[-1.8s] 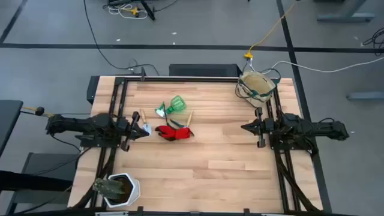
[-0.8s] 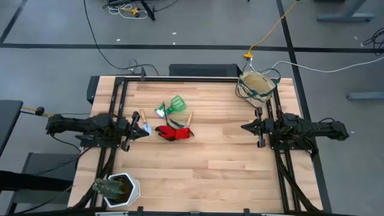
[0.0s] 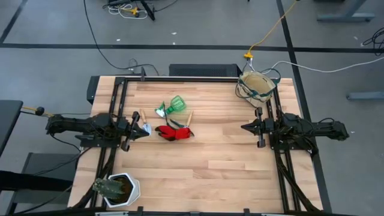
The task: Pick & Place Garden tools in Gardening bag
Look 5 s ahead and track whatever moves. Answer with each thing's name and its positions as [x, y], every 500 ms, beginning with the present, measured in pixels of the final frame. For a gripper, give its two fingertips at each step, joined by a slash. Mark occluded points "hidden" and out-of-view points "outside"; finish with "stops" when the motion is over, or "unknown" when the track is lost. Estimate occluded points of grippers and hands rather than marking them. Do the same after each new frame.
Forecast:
robot's left gripper: [150, 135]/[150, 136] [150, 135]/[150, 136] [150, 135]/[150, 136] [150, 135]/[150, 136] [150, 135]/[150, 135] [148, 129]/[147, 129] [144, 122]/[144, 123] [148, 119]/[148, 120] [153, 116]/[153, 117] [158, 113]/[158, 114] [161, 108]/[161, 109]

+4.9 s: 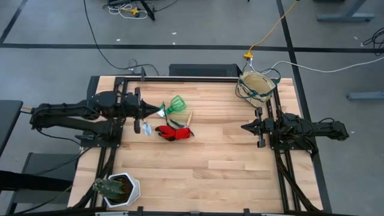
robot's left gripper: [161, 109]/[161, 110] [159, 109]/[159, 110] [152, 105]/[153, 106] [150, 105]/[152, 106] [142, 113]/[150, 115] [143, 118]/[151, 119] stops

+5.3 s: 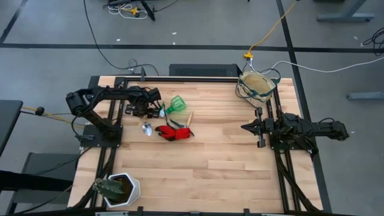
small trowel with wooden handle: [146, 123] [145, 123] [145, 123] [147, 121] [153, 110] [160, 101] [170, 99] [181, 105] [186, 106] [189, 104] [191, 101]
robot's left gripper: [142, 117]/[148, 118] [144, 117]/[147, 117] [144, 117]/[147, 118] [146, 116]/[148, 116] [154, 103]/[157, 103] [162, 90]/[165, 90] [174, 94]/[176, 96] [185, 103]/[186, 105] [191, 103]/[192, 106] [194, 99]/[194, 102] [195, 96]/[195, 99]

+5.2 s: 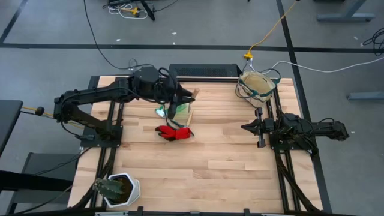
robot's right gripper: [241, 127]/[241, 127] [241, 123]/[241, 123] [241, 122]/[242, 121] [242, 121]/[242, 121] [244, 118]/[244, 118] [243, 111]/[243, 110] [236, 102]/[236, 102] [226, 98]/[226, 97] [218, 100]/[219, 93] [216, 99]/[217, 88] [205, 98]/[207, 87]

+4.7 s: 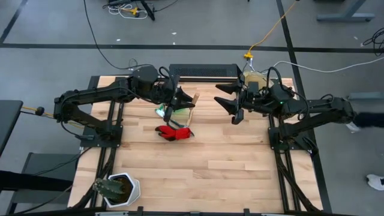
small trowel with wooden handle: [193, 105] [193, 105] [193, 105] [193, 105] [193, 105] [193, 105] [194, 106] [200, 101] [209, 92] [218, 80] [230, 72]
robot's left gripper: [196, 102]/[195, 106] [196, 102]/[195, 106] [196, 102]/[195, 106] [196, 102]/[195, 106] [196, 103]/[195, 106] [196, 102]/[195, 107] [195, 99]/[194, 106] [187, 93]/[186, 100] [186, 93]/[185, 99] stops
robot's right gripper: [214, 97]/[216, 86] [199, 100]/[200, 88] [193, 101]/[194, 90] [193, 101]/[193, 94] [193, 99]/[193, 95] [193, 100]/[193, 97] [194, 100]/[194, 97] [204, 95]/[204, 91] [208, 83]/[209, 81] [214, 72]/[215, 70] [234, 59]/[236, 57]

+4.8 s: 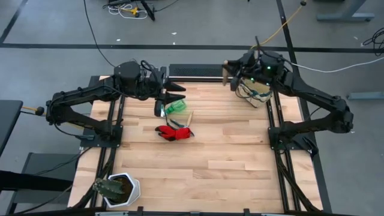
small trowel with wooden handle: [225, 73] [237, 70] [248, 67] [251, 67] [251, 67] [246, 71] [251, 69] [255, 68] [257, 68] [253, 67] [251, 69]
robot's right gripper: [224, 64]/[225, 62] [246, 55]/[248, 53] [251, 58]/[253, 56] [251, 58]/[253, 56] [251, 58]/[253, 57] [246, 63]/[247, 61] [250, 61]/[252, 60] [257, 58]/[259, 57] [254, 54]/[256, 53] [250, 53]/[252, 52] [247, 54]/[249, 53]

